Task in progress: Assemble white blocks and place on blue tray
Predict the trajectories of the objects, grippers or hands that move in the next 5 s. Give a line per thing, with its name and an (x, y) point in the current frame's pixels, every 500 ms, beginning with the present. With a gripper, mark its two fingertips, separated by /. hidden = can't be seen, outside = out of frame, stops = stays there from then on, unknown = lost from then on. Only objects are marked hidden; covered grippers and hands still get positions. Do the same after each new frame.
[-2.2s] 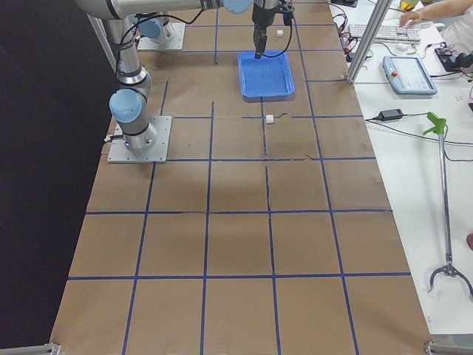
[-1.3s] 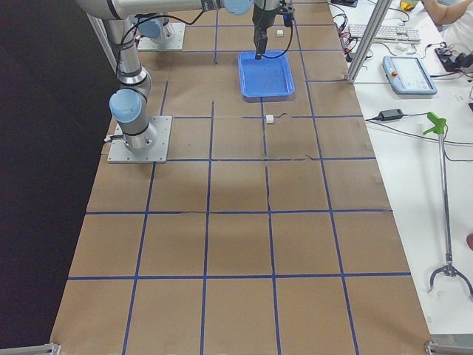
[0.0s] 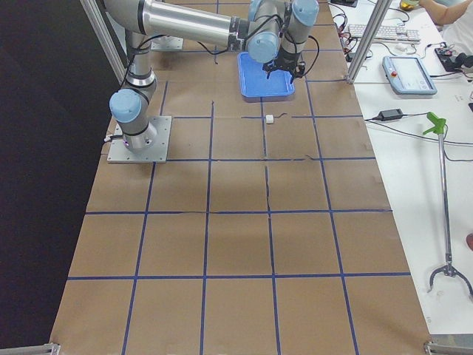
white block: (270, 118) (270, 118) (270, 118) (270, 118) (270, 118) (270, 118) (270, 118) (273, 116) (277, 114) (275, 105) (270, 92)
left gripper: (291, 83)/(268, 78) (287, 95)/(265, 91) (284, 107)/(261, 104) (280, 116)/(260, 114) (278, 117)/(262, 116) (275, 119)/(264, 118) (274, 119)/(266, 118) (277, 117)/(270, 116) (281, 115)/(273, 113) (279, 106)/(272, 105) (273, 93)/(266, 91)
right gripper: outside outside outside (279, 32)/(279, 24) (280, 35)/(280, 26) (280, 38)/(280, 29) (280, 36)/(280, 31) (279, 37)/(281, 33) (278, 39)/(283, 35) (273, 47)/(278, 44) (264, 59)/(270, 58)

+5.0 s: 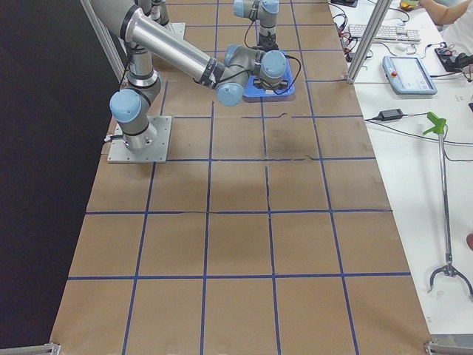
white block: (269, 91) hidden hidden hidden (264, 82) hidden hidden hidden hidden hidden hidden
left gripper: (273, 92)/(265, 90) (272, 92)/(264, 91) (271, 92)/(263, 91) (270, 89)/(262, 88) (268, 84)/(261, 83) (268, 80)/(260, 80) (268, 78)/(261, 77) (268, 75)/(261, 75) stops
right gripper: (263, 61)/(270, 59) (262, 67)/(269, 66) (261, 74)/(267, 73) (255, 56)/(264, 54) (247, 24)/(261, 20) outside outside outside outside outside outside

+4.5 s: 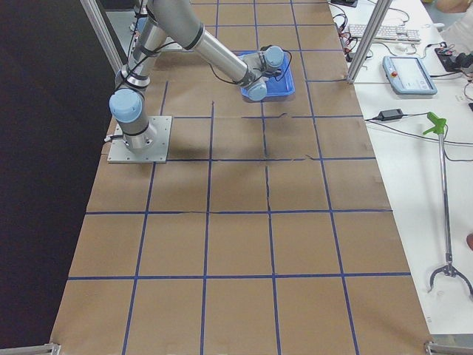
left gripper: (268, 74)/(260, 73) (267, 73)/(260, 73) (267, 73)/(259, 72) (267, 73)/(259, 72) (267, 73)/(259, 72) (267, 73)/(259, 72) (267, 73)/(259, 72) (267, 73)/(259, 72) (271, 75)/(259, 72) (276, 77)/(258, 72) (276, 80)/(257, 71)

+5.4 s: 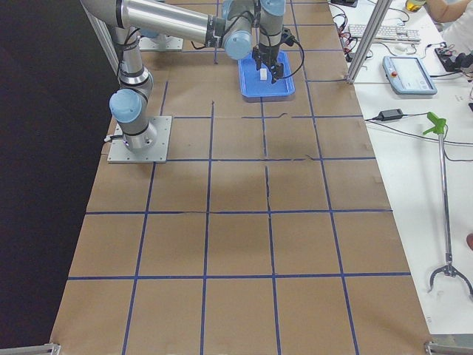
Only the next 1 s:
left gripper: (273, 83)/(258, 70) (262, 68)/(258, 58) (254, 58)/(259, 50)

